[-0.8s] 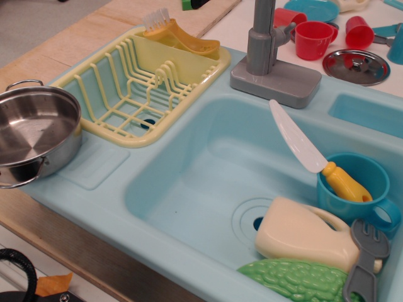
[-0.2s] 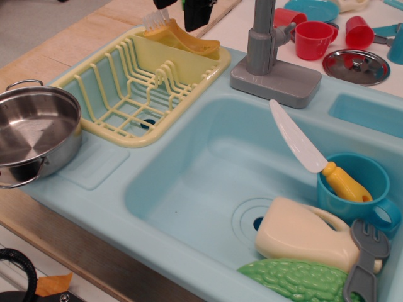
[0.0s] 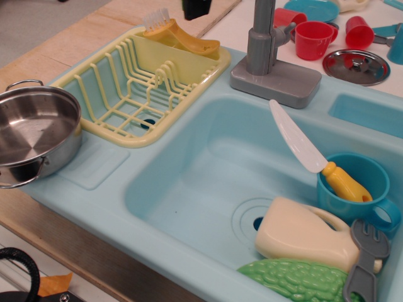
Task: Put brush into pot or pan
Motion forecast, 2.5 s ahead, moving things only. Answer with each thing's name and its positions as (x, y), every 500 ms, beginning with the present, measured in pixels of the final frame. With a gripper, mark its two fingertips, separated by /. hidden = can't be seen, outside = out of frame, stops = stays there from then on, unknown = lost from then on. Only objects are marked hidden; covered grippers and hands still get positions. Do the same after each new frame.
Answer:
yellow dish brush: (179, 34) (178, 34) (179, 35) (180, 37) (165, 32) (141, 13)
black robot gripper: (167, 0)/(196, 18) (175, 16)/(183, 11) (180, 32)/(176, 12) (178, 47)/(178, 25) (174, 39)/(174, 22) (165, 12)/(164, 5)

